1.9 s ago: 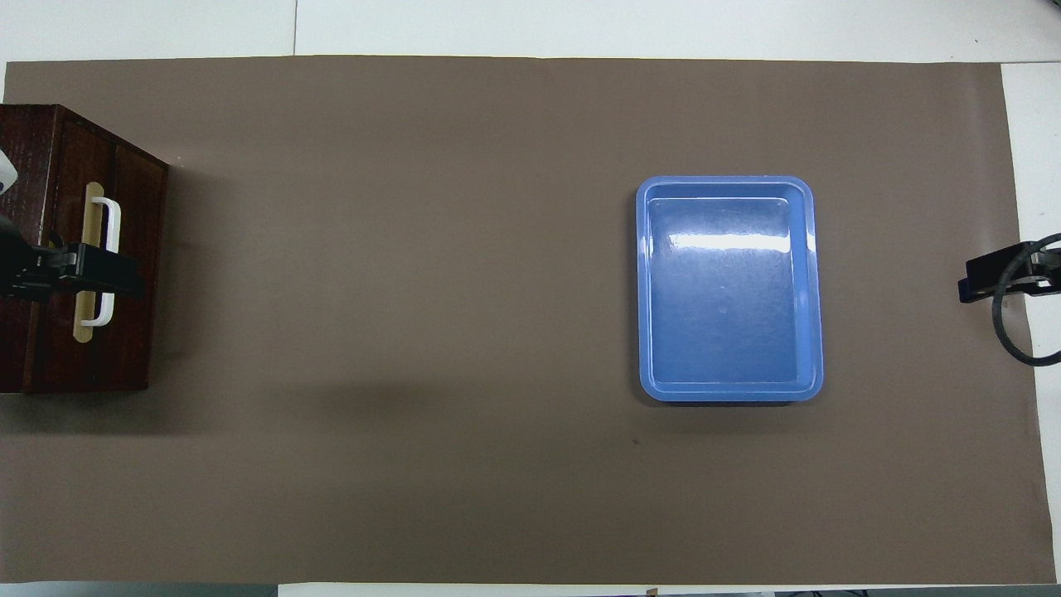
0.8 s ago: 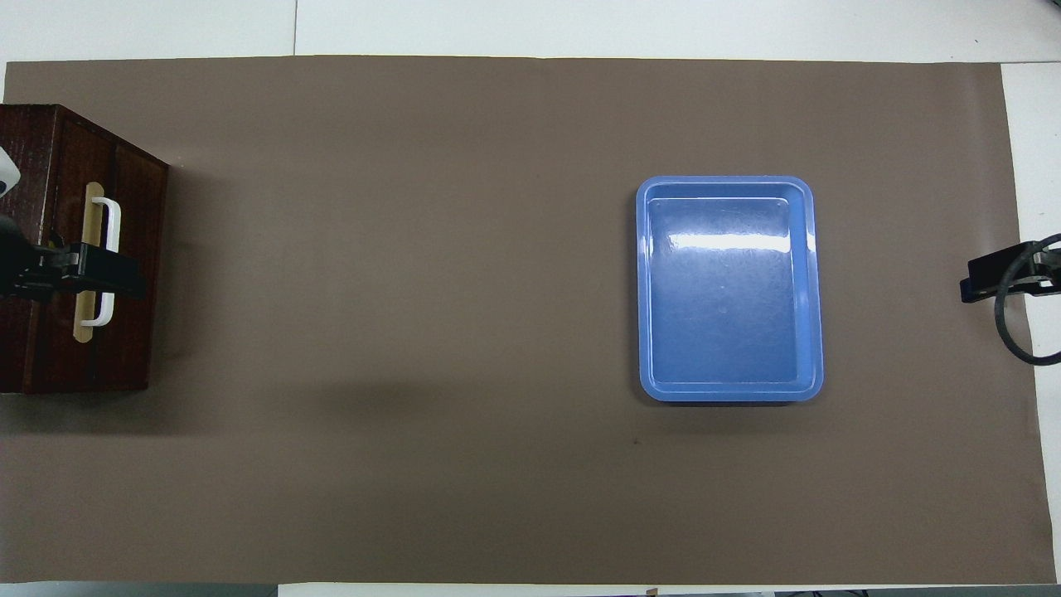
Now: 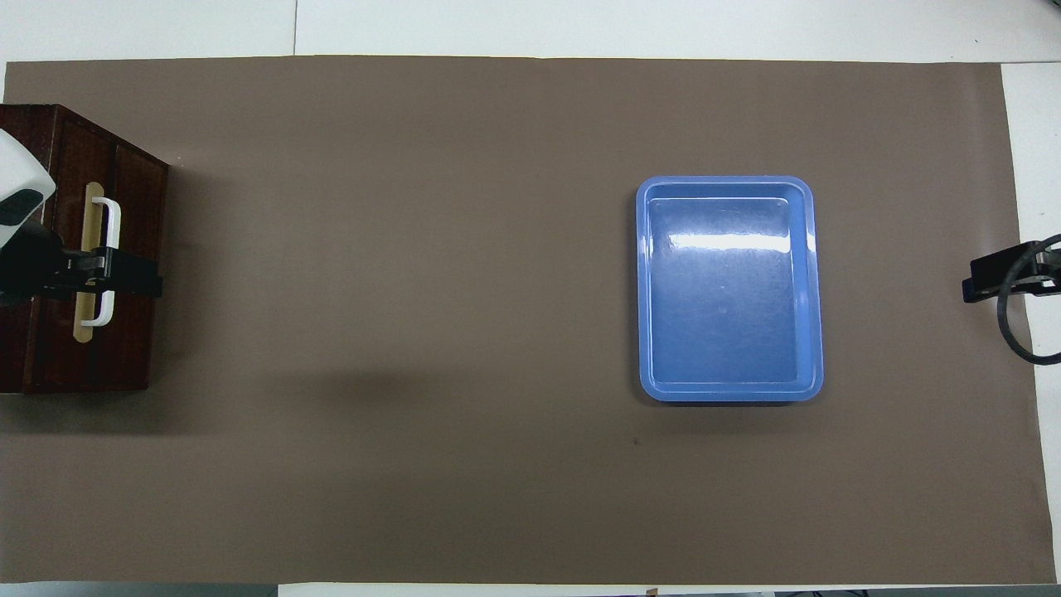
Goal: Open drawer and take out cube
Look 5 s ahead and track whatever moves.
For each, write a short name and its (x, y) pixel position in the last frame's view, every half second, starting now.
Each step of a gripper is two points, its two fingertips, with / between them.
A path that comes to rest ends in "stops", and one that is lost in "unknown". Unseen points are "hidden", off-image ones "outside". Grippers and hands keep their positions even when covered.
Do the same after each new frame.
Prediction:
dark wooden drawer with white handle: (73, 259) (73, 259) (73, 259) (73, 259) (73, 259) (73, 259) (82, 259) (102, 257) (123, 255) stops
robot's left gripper: (147, 281)/(59, 282) (167, 260)/(83, 250) (174, 253)/(95, 242) (151, 254)/(72, 245) (158, 254)/(81, 244) (176, 263)/(101, 252) (203, 263)/(130, 248) (249, 268)/(179, 249) (267, 274)/(199, 252) (255, 252)/(180, 232) (223, 211)/(136, 217)

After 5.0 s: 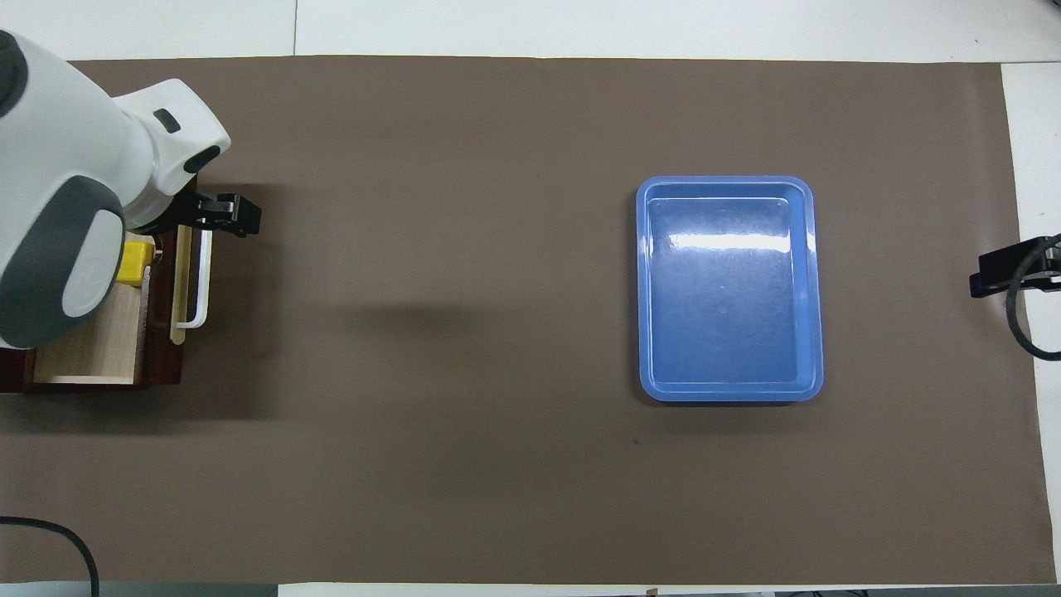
yellow cube: (128, 262) (128, 262) (128, 262) (128, 262) (128, 262) (128, 262) (127, 260) (110, 247) (90, 220) (264, 214) (308, 209)
robot's left gripper: (227, 215)/(140, 216) (109, 184)/(50, 244) (63, 208)/(41, 282) (86, 213)/(74, 284) (105, 220)/(96, 288) (118, 227)/(111, 291) (123, 240)/(119, 279) (106, 226)/(102, 266) (73, 183)/(66, 230) (247, 189)/(246, 236) (289, 187)/(294, 233)
robot's right gripper: outside/(979, 286) outside/(979, 286) outside/(979, 286) outside/(998, 285) outside/(999, 281) outside/(998, 272) outside/(991, 275) (1018, 292)/(929, 269) (874, 313)/(804, 267) (747, 324)/(695, 266) (623, 314)/(595, 246)

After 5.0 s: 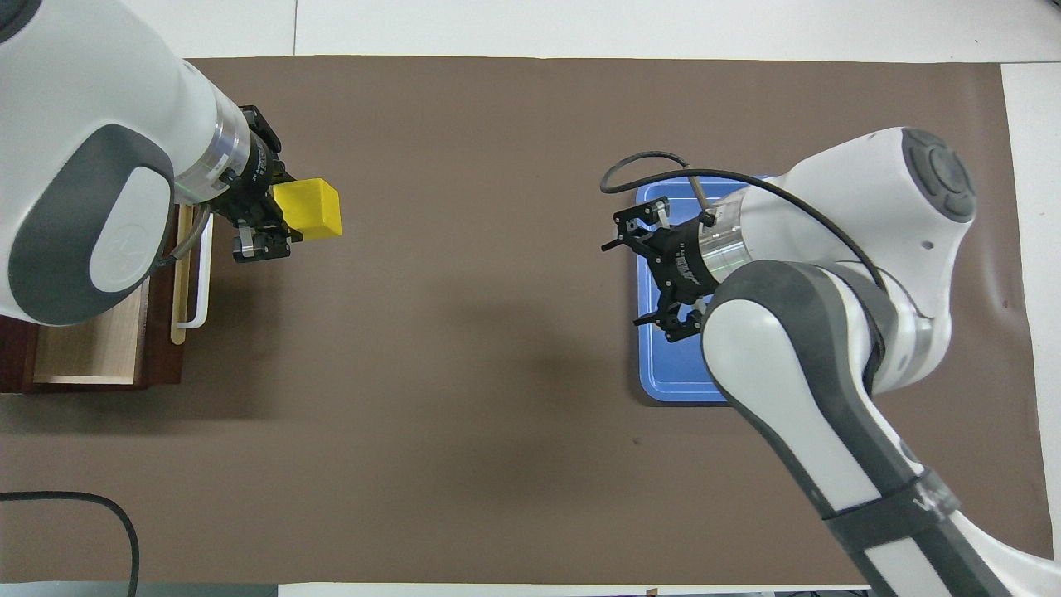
yellow cube: (307, 209) (319, 206) (326, 207) stops
robot's left gripper: (288, 187)/(292, 233) (300, 184)/(306, 229) (306, 185)/(312, 230) stops
robot's right gripper: (638, 316)/(608, 248) (538, 317)/(524, 246) (456, 314)/(451, 241) (425, 301)/(421, 231) (408, 284)/(407, 210) (391, 271)/(390, 196) (378, 264)/(375, 188) (363, 276)/(358, 199) (364, 275)/(359, 197) (368, 252)/(364, 174) (352, 260)/(347, 181)

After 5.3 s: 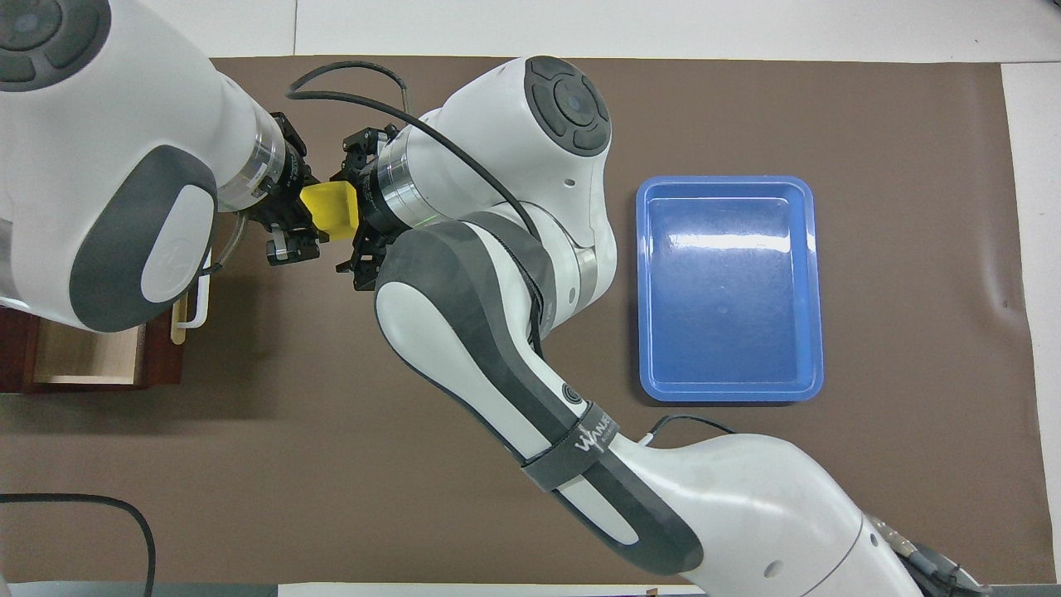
yellow cube: (332, 209) (330, 217) (330, 219) (330, 219) (328, 220) (342, 212) (421, 159) (555, 158) (682, 177) (700, 207) (688, 212)
robot's left gripper: (312, 189)/(318, 234) (315, 202)/(320, 247) (315, 202)/(320, 247) (315, 202)/(320, 247) (309, 191)/(316, 251) (294, 176)/(300, 255) (228, 159)/(222, 240) (183, 171)/(164, 249) (195, 190)/(171, 264) (208, 220)/(190, 291) (210, 235)/(194, 304)
robot's right gripper: (344, 264)/(338, 185) (339, 250)/(335, 197) (340, 246)/(336, 199) (340, 246)/(336, 199) (338, 247)/(334, 199) (342, 243)/(338, 195) (428, 183)/(429, 135) (598, 112)/(602, 63) (699, 180)/(697, 138) (703, 230)/(697, 192) (688, 229)/(684, 194)

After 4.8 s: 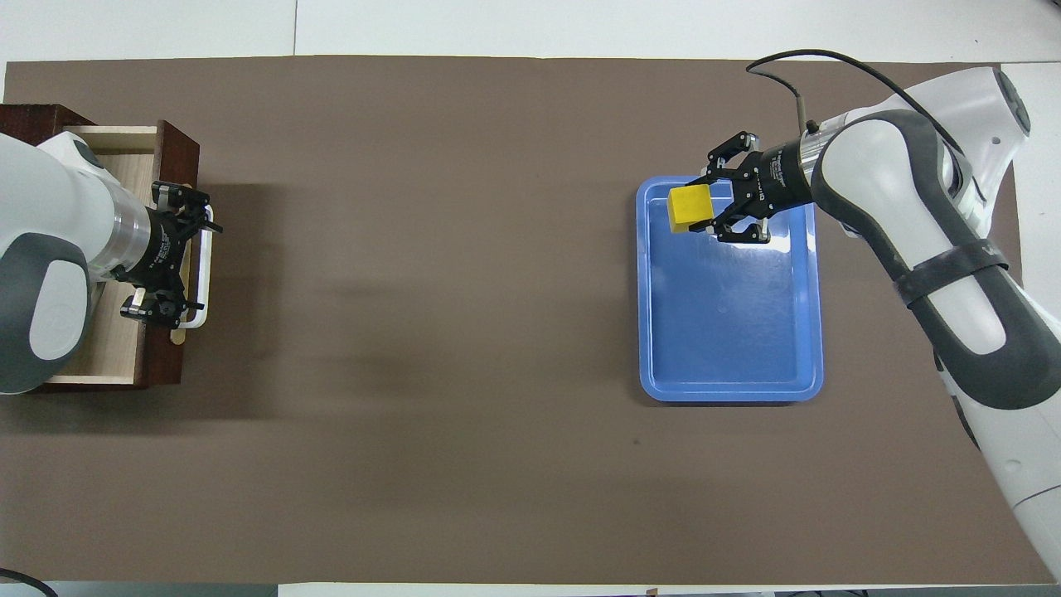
dark wooden drawer with white handle: (123, 255) (123, 255) (123, 255) (119, 256) (108, 259) (74, 259) stops
yellow cube: (690, 207) (687, 217) (684, 227) (682, 241) stops
robot's left gripper: (211, 229)/(194, 299) (210, 235)/(194, 304) (200, 226)/(187, 294) (175, 226)/(160, 294) (157, 225)/(143, 292) (81, 227)/(68, 295) (80, 226)/(66, 295) (76, 225)/(62, 293) (81, 214)/(59, 285) (140, 224)/(92, 290) (139, 266)/(56, 301)
robot's right gripper: (691, 226)/(687, 189) (687, 233)/(683, 198) (685, 247)/(680, 214) (681, 256)/(676, 223) (686, 268)/(680, 217) (689, 266)/(681, 209) (713, 251)/(703, 188) (807, 265)/(769, 198) (949, 277)/(871, 250) (1041, 273)/(945, 285) (1050, 285)/(957, 296)

